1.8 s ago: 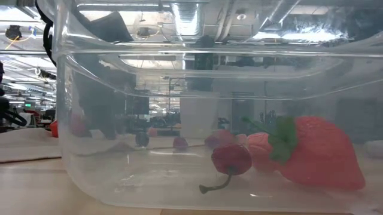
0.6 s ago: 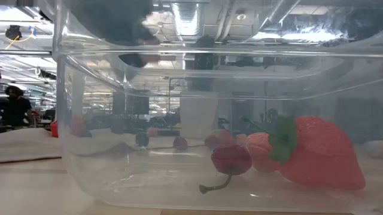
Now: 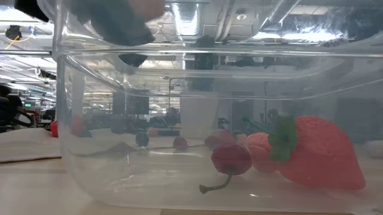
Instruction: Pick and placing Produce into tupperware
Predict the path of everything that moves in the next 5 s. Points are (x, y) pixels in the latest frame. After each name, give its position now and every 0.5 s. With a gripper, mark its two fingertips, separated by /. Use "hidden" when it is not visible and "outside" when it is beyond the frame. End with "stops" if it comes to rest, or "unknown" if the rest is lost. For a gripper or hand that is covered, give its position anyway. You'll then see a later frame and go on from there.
pink ridged fruit: (145, 5) (162, 18) (177, 146) (204, 149) (208, 150) stops
robot's left gripper: (165, 12)/outside (186, 33)/(175, 3) (182, 44)/(165, 9) (137, 52)/(131, 43) (103, 89)/(99, 91) (89, 107)/(86, 101) (90, 108)/(92, 103) (88, 110)/(89, 103) (89, 109)/(92, 103) (88, 127)/(89, 124) (86, 139)/(87, 139)

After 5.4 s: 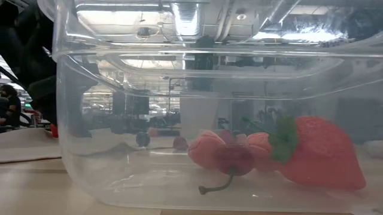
pink ridged fruit: (208, 150) (208, 150) (208, 150) (208, 150) (208, 150) (216, 150) (239, 151) (245, 152) stops
blackberry: (85, 132) (92, 127) (105, 111) (133, 56) (149, 24) (152, 51) (138, 138) (135, 155) stops
dark red cherry with stem: (233, 162) (233, 162) (233, 162) (233, 162) (233, 162) (231, 162) (225, 163) stops
large strawberry: (316, 153) (316, 153) (316, 153) (316, 153) (316, 153) (319, 155) (325, 157) stops
robot's left gripper: (86, 139)/(88, 139) (88, 139)/(89, 139) (112, 119)/(112, 115) (142, 62)/(141, 52) (179, 31)/(177, 14) (206, 31)/(206, 7) (204, 50)/(205, 21) (166, 25)/(166, 12) (111, 30)/(111, 24) (85, 41)/(85, 28) (78, 56)/(79, 48)

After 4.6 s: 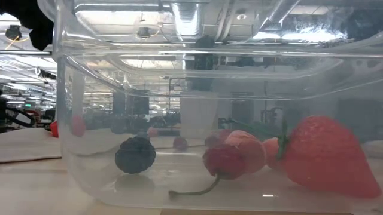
round red tomato: (68, 125) (68, 125) (68, 125) (68, 125) (68, 125) (68, 125) (68, 125) (68, 125) (68, 125) (69, 125) (77, 124)
robot's left gripper: (83, 46)/(85, 35) (76, 60)/(77, 52) (65, 81)/(67, 73) (78, 85)/(83, 77) (88, 94)/(95, 87) (74, 105)/(83, 100) (65, 110)/(78, 103) (63, 116)/(76, 113) (69, 124)/(81, 124) (69, 130)/(77, 132) (76, 129)/(84, 130)

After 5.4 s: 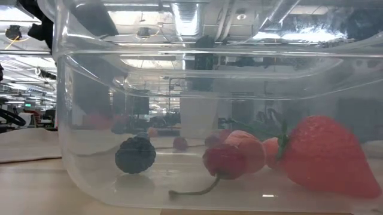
pink ridged fruit: (245, 152) (245, 152) (245, 152) (245, 152) (247, 150) (256, 150) (259, 149) stops
round red tomato: (98, 118) (141, 83) (181, 42) (196, 27) (190, 67) (190, 109) (190, 126) (189, 126) (193, 126) stops
dark red cherry with stem: (224, 163) (224, 163) (224, 163) (224, 162) (230, 162) (245, 165) (251, 167) stops
large strawberry: (326, 158) (326, 158) (326, 158) (326, 156) (323, 155) (318, 155) stops
clear plastic container: (219, 105) (219, 105) (219, 105) (220, 104) (222, 102) (225, 101) stops
robot's left gripper: (105, 121)/(113, 117) (142, 98)/(146, 84) (193, 53)/(197, 28) (212, 17)/outside (204, 62)/(218, 25) (195, 25)/(223, 3) (154, 23)/(172, 19) (150, 53)/(162, 47) (140, 91)/(153, 82) (143, 110)/(158, 104) (145, 118)/(160, 111)

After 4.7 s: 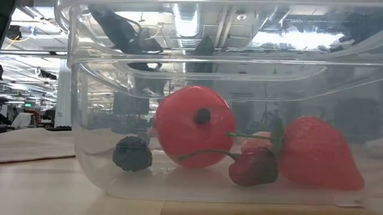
small pinkish-red fruit: (153, 132) (153, 132) (153, 132) (153, 132) (153, 132) (153, 132) hidden (199, 60) (202, 37) (202, 44) (202, 58)
robot's left gripper: (148, 112)/(162, 106) (145, 118)/(160, 111) (141, 128)/(157, 122) (146, 132)/(161, 126) (149, 132)/(157, 129) (155, 129)/(158, 127) (169, 91)/(173, 88) (194, 51)/(197, 46) (202, 41)/(205, 32) (203, 49)/(206, 38) (207, 29)/(214, 8)

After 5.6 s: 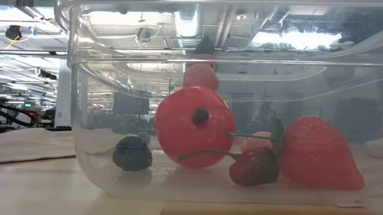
robot's left gripper: (184, 9)/outside outside (140, 1)/outside (143, 33)/(137, 21) (142, 18)/(136, 6) (142, 4)/outside (112, 22)/(103, 8) (113, 34)/(108, 22) stops
robot's right gripper: (342, 38)/(318, 59) (342, 38)/(318, 59) (342, 38)/(318, 59) (314, 20)/(299, 40) (292, 43)/(290, 57) (292, 59)/(293, 72) (287, 81)/(289, 88) (272, 116)/(274, 118) (262, 136)/(266, 135) (255, 135)/(259, 135) (253, 132)/(257, 134)

